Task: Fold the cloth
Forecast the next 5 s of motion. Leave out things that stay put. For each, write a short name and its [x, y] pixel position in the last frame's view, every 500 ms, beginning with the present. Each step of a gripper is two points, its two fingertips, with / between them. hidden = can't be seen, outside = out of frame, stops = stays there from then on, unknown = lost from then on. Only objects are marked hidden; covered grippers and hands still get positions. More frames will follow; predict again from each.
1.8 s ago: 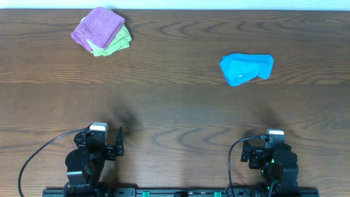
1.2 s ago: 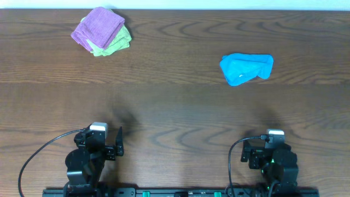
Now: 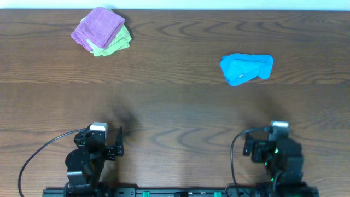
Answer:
blue cloth: [244, 68] [244, 68] [244, 68] [244, 68] [244, 68] [245, 68] [236, 80] [198, 107] [160, 107] [168, 93] [194, 86]
robot's right gripper: [247, 132]/[276, 134] [255, 75]/[287, 78] [243, 53]/[270, 56] [237, 64]/[258, 72] [241, 65]/[257, 73] [249, 66]/[249, 66] [245, 70]/[245, 70] [205, 88]/[205, 88] [146, 86]/[146, 86] [235, 53]/[262, 51] [210, 90]/[229, 82]

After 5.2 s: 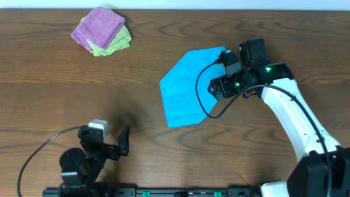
blue cloth: [194, 86] [194, 86] [194, 86] [194, 86] [194, 86] [189, 78] [179, 68] [178, 68] [177, 71] [177, 75] [177, 80]
robot's left gripper: [102, 120]/[128, 125] [123, 105]/[140, 97] [149, 118]/[162, 102] [162, 124]/[175, 108] [175, 123]/[185, 109] [178, 102]/[178, 102] [151, 67]/[151, 67] [150, 67]/[150, 67] [150, 67]/[150, 67] [147, 66]/[147, 66] [147, 66]/[147, 66]
robot's right gripper: [208, 89]/[226, 81] [217, 68]/[238, 66] [222, 69]/[245, 68] [222, 71]/[245, 69] [222, 71]/[245, 70] [224, 79]/[247, 78] [215, 95]/[234, 93] [194, 94]/[209, 94] [189, 87]/[200, 88] [201, 79]/[201, 79] [208, 72]/[220, 76]

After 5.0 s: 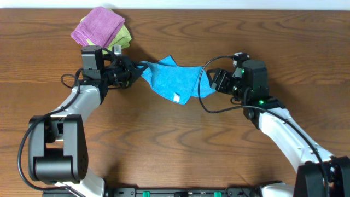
blue cloth: [177, 80] [176, 80] [175, 80] [175, 75] [176, 62] [178, 50] [183, 46] [183, 72] [182, 78] [181, 80] [180, 80]
robot's left gripper: [147, 66]/[147, 66] [147, 66]/[147, 66] [147, 66]/[147, 66] [147, 66]/[148, 66] [148, 58]/[148, 58] [148, 21]/[148, 21] [155, 54]/[155, 54] [155, 90]/[155, 90] [157, 129]/[157, 129] [158, 103]/[158, 102] [152, 77]/[153, 77]
robot's right gripper: [208, 72]/[220, 76] [190, 99]/[203, 103] [182, 98]/[192, 103] [182, 98]/[184, 99] [206, 66]/[206, 66] [212, 25]/[212, 25] [221, 55]/[221, 55] [223, 82]/[223, 82] [223, 123]/[223, 123] [221, 95]/[221, 95] [216, 81]/[216, 81]

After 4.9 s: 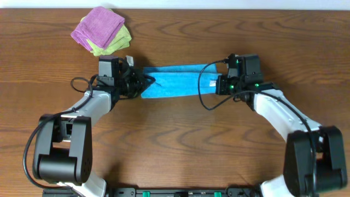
blue cloth: [180, 81] [179, 77] [178, 76] [176, 76] [175, 76] stops
robot's left gripper: [153, 79]/[153, 79] [152, 72]/[152, 72] [156, 69]/[156, 68] [148, 72]/[159, 62] [145, 67]/[154, 57] [139, 65]/[148, 55] [144, 61]/[144, 61] [145, 69]/[145, 68] [145, 74]/[145, 74] stops
robot's right gripper: [217, 82]/[217, 82] [214, 71]/[214, 71] [217, 72]/[218, 72] [215, 75]/[226, 75] [216, 75]/[226, 75] [216, 76]/[225, 76] [213, 76]/[229, 78] [209, 68]/[223, 74] [207, 66]/[220, 74] [198, 68]/[205, 72] [201, 66]/[201, 66]

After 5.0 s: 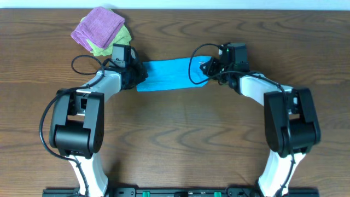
blue cloth: [174, 74] [169, 73] [163, 71] [161, 72] [158, 72] [156, 72] [153, 73] [151, 74] stops
robot's left gripper: [145, 75]/[145, 75] [146, 75]/[146, 75] [146, 75]/[146, 75] [147, 75]/[147, 75] [147, 74]/[147, 74] [138, 64]/[139, 64] [128, 63]/[129, 62] [115, 69]/[115, 69] [104, 71]/[105, 70] [104, 69]/[105, 68] [96, 71]/[108, 64]
robot's right gripper: [201, 66]/[201, 66] [183, 63]/[183, 63] [168, 54]/[168, 54] [162, 59]/[162, 59] [156, 62]/[156, 62] [152, 60]/[152, 60] [146, 66]/[146, 66] [142, 67]/[142, 67] [140, 65]/[140, 65] [125, 73]/[141, 71] [147, 60]/[167, 58]

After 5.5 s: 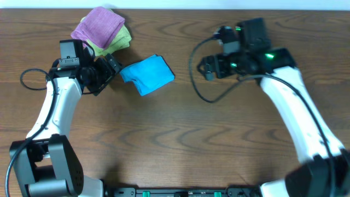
blue cloth: [149, 74] [149, 74] [149, 74] [150, 74] [154, 73] [157, 63] [144, 11] hidden hidden hidden [98, 4]
robot's left gripper: [108, 82]/[123, 66] [129, 95]/[142, 77] [135, 96]/[148, 79] [137, 97]/[148, 78] [144, 88]/[152, 73] [152, 71]/[152, 71] [132, 5]/[132, 5] outside outside outside [92, 14]/[92, 14]
robot's right gripper: [201, 68]/[224, 62] [236, 115]/[262, 108] [236, 123]/[262, 120] stops

